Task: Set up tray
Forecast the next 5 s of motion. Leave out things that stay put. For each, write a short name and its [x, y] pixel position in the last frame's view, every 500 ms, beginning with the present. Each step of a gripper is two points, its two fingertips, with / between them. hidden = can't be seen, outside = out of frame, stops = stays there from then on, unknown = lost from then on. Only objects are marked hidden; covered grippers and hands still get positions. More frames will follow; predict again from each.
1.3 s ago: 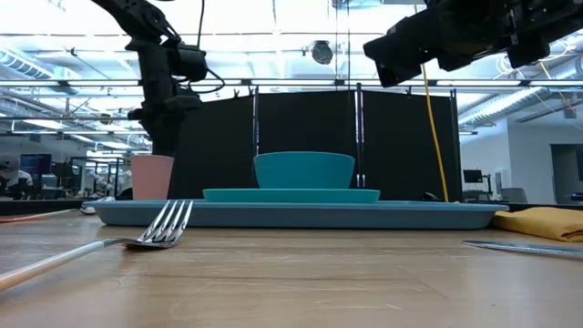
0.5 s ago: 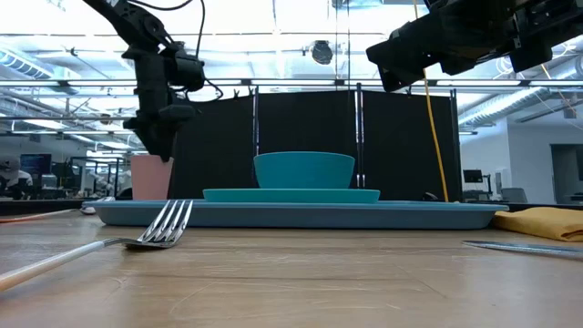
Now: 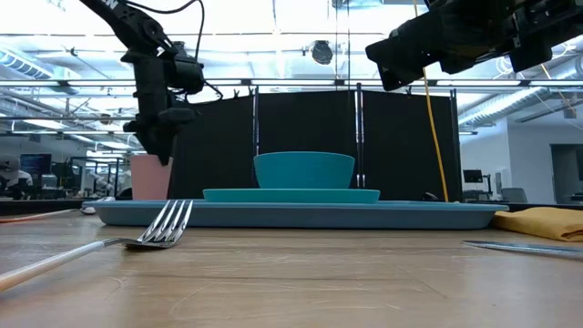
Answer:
pink cup: [151, 179] [180, 159] [208, 138] [237, 118] [277, 120] [317, 122] [340, 130] [354, 141] [367, 152] [371, 160] [372, 167]
robot's left gripper: [159, 164]/[165, 164] [162, 164]/[162, 164] [187, 148]/[187, 148] [241, 98]/[241, 98] [285, 96]/[285, 96] [323, 92]/[324, 92] [348, 103]/[348, 103] [361, 120]/[361, 120] [366, 130]/[366, 130] [366, 149]/[366, 149] [368, 153]/[368, 153]
robot's right gripper: [386, 43]/[361, 61] [386, 43]/[361, 61] [386, 43]/[362, 61] outside/[368, 16] [424, 3]/[404, 21] [445, 32]/[428, 49] [441, 47]/[431, 60] [439, 43]/[431, 56] [439, 42]/[431, 55] [439, 44]/[431, 57] [439, 47]/[430, 60]

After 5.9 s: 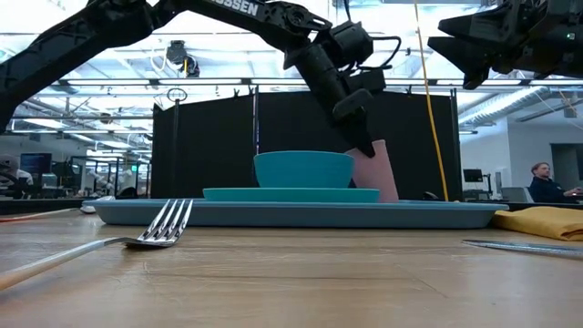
robot's left gripper: [370, 152]/[370, 152] [373, 149]/[374, 149] [376, 149]/[378, 149] [375, 147]/[378, 148] [374, 137]/[377, 138] [365, 106]/[369, 107] [357, 62]/[358, 61] [339, 9]/[339, 9] [281, 14]/[281, 14] [223, 18]/[223, 18] [175, 33]/[174, 33]
robot's right gripper: [439, 49]/[430, 62] [438, 52]/[430, 64] [438, 53]/[430, 66] [438, 54]/[430, 67] [438, 58]/[429, 71] [438, 60]/[429, 73] [445, 70]/[433, 83] [458, 85]/[445, 96] [444, 98]/[438, 108] [429, 113]/[430, 120] [443, 144]/[447, 151]

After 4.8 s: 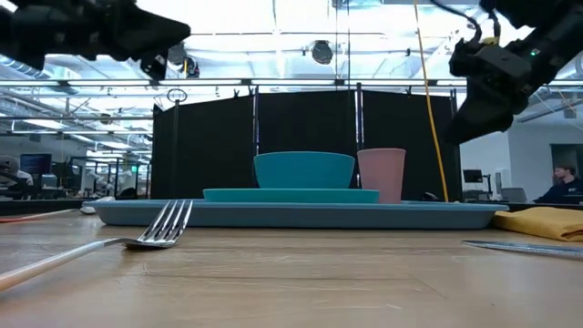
robot's left gripper: [187, 29]/[187, 29] [167, 50]/[167, 50] [167, 55]/[166, 53] [166, 57]/[166, 57] [168, 60]/[166, 58] [168, 66]/[165, 64] [166, 67]/[164, 65] [165, 66]/[165, 65] [166, 68]/[164, 66] stops
robot's right gripper: [440, 142]/[443, 148] [458, 154]/[463, 162] [460, 170]/[462, 176] [464, 189]/[463, 196] [463, 204]/[461, 210] [451, 195]/[450, 201] [461, 203]/[461, 211] [469, 216]/[470, 224] [472, 219]/[471, 226] [475, 223]/[475, 224] [465, 206]/[465, 206]

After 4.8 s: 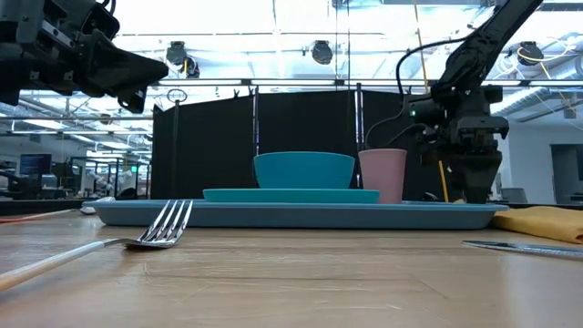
yellow cloth napkin: [537, 221] [528, 212] [523, 201] [523, 190] [524, 180] [525, 175] [525, 173] [526, 169] [527, 166] stops
robot's left gripper: [167, 69]/[164, 66] [168, 71]/[165, 69] [168, 71]/[165, 68] [171, 49]/[168, 45] [176, 37]/[173, 31] [246, 63]/[242, 45] [332, 90]/[331, 55] [388, 114]/[394, 84] [412, 117]/[419, 94] [445, 119]/[456, 96] [453, 105]/[459, 87]
robot's right gripper: [472, 218]/[471, 218] [459, 191]/[459, 191] [457, 175]/[457, 175] [456, 153]/[456, 153] [449, 135]/[449, 135] [449, 126]/[449, 126] [452, 123]/[452, 123] [454, 116]/[454, 116] [455, 112]/[455, 112] [455, 106]/[455, 106] [452, 103]/[452, 103]

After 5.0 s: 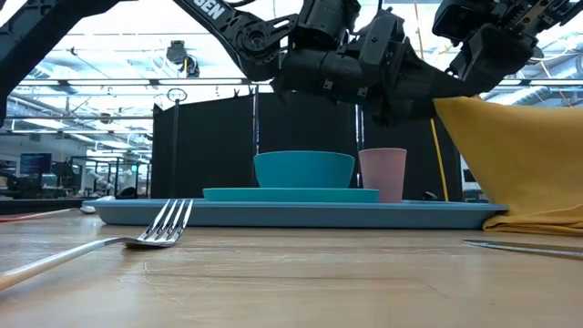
yellow cloth napkin: [527, 161] [528, 159] [528, 159] [527, 118] [470, 98] [412, 88] [353, 86] [296, 85] [243, 93] [192, 98] [162, 102]
robot's left gripper: [453, 105]/[459, 87] [457, 94]/[459, 87] [456, 94]/[456, 93] [452, 45]/[452, 43] [416, 9]/[416, 7] outside outside outside outside [193, 0]/outside [170, 19]/[170, 17]
robot's right gripper: [452, 103]/[452, 103] [452, 99]/[452, 99] [453, 95]/[451, 98] [451, 31]/[448, 35] outside outside outside [439, 3]/[438, 4] [434, 10]/[432, 12] [430, 23]/[428, 25] [425, 34]/[424, 35]

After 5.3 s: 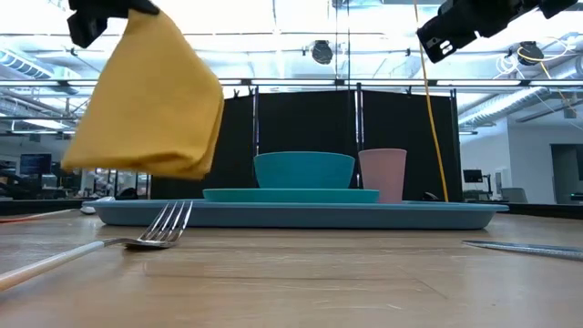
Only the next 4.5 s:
yellow cloth napkin: [148, 106] [141, 155] [155, 168] [172, 173] [179, 177] [179, 184] [179, 190] [181, 186] [180, 187] [176, 189]
robot's left gripper: [159, 18]/[159, 15] [161, 77]/[161, 75] [183, 113]/[184, 112] [187, 126]/[188, 125] [191, 140]/[192, 139] [191, 157]/[192, 157] [204, 174]/[205, 173] [203, 162]/[205, 161] [189, 166]/[201, 162] [196, 158]/[206, 149]
robot's right gripper: [424, 34]/[423, 36] [423, 31]/[421, 33] [420, 33]/[419, 34] [416, 54]/[415, 55] [416, 54]/[415, 55] [411, 44]/[410, 45] [411, 44]/[410, 45] [413, 56]/[411, 57] stops

